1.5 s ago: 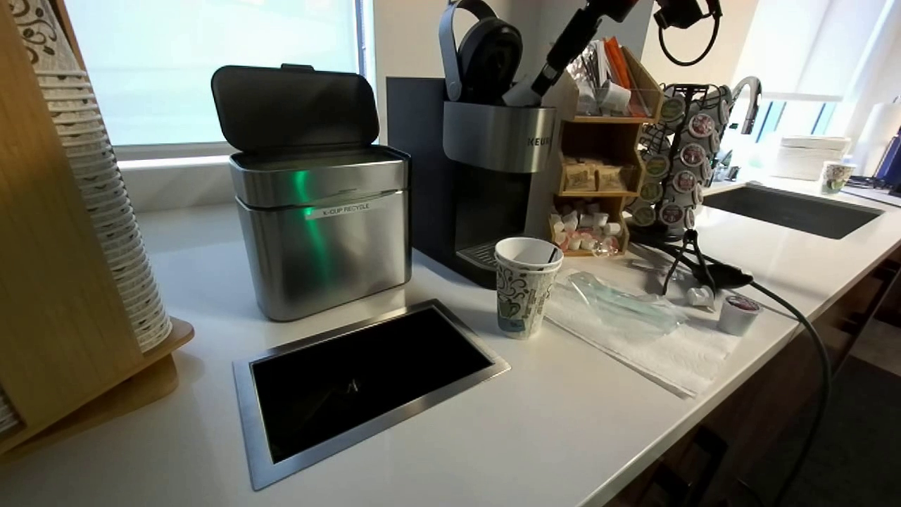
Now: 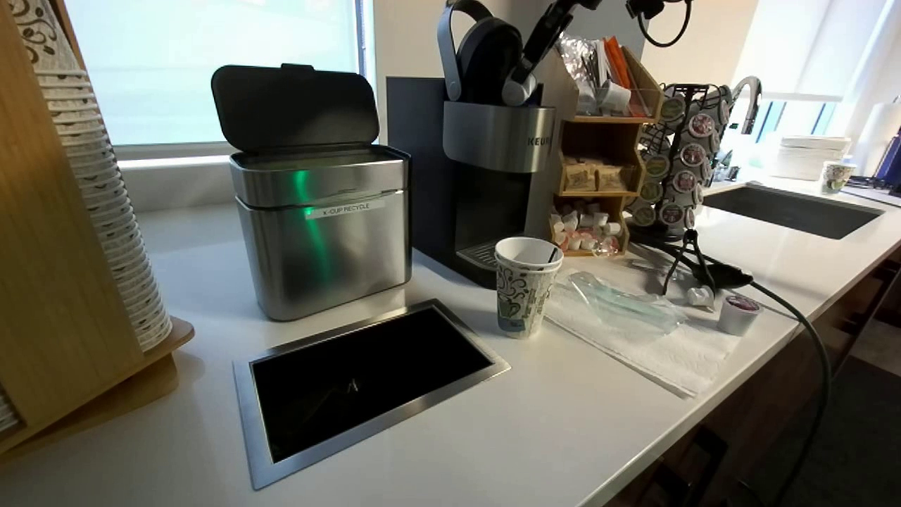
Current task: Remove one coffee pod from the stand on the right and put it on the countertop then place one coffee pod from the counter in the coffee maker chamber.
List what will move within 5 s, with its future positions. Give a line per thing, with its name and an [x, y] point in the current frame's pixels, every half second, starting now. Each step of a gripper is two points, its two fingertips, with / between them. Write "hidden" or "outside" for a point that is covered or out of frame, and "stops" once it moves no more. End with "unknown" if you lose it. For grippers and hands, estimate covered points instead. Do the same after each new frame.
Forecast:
white coffee pod: [520, 90] [521, 88] [521, 82] [518, 79] [525, 72] [524, 79] [521, 91] [522, 93] [520, 97] [520, 105] [520, 106]
gripper: [519, 79]/[517, 82] [522, 76]/[521, 79] [516, 67]/[515, 71] [520, 64]/[518, 69] [527, 57]/[523, 62] [516, 61]/[514, 68] [519, 76]/[517, 83] [518, 80]/[515, 91] [503, 60]/[490, 94] [518, 29]/[487, 63] [563, 23]/[517, 43]

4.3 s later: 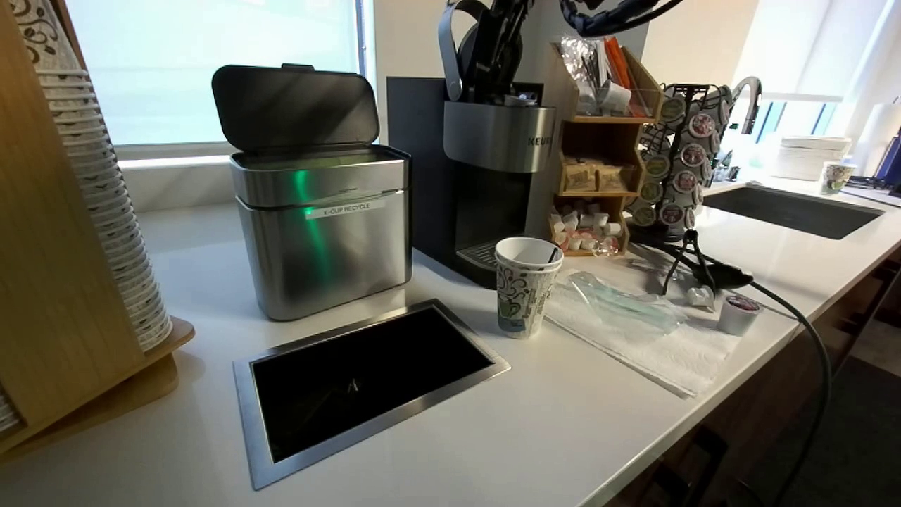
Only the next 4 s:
gripper: [507, 40]/[483, 76] [547, 17]/[504, 42] [567, 56]/[521, 67] [547, 83]/[503, 91] [532, 90]/[489, 97] [533, 78]/[490, 84] [546, 85]/[504, 93] [555, 87]/[512, 97] [539, 66]/[496, 73]

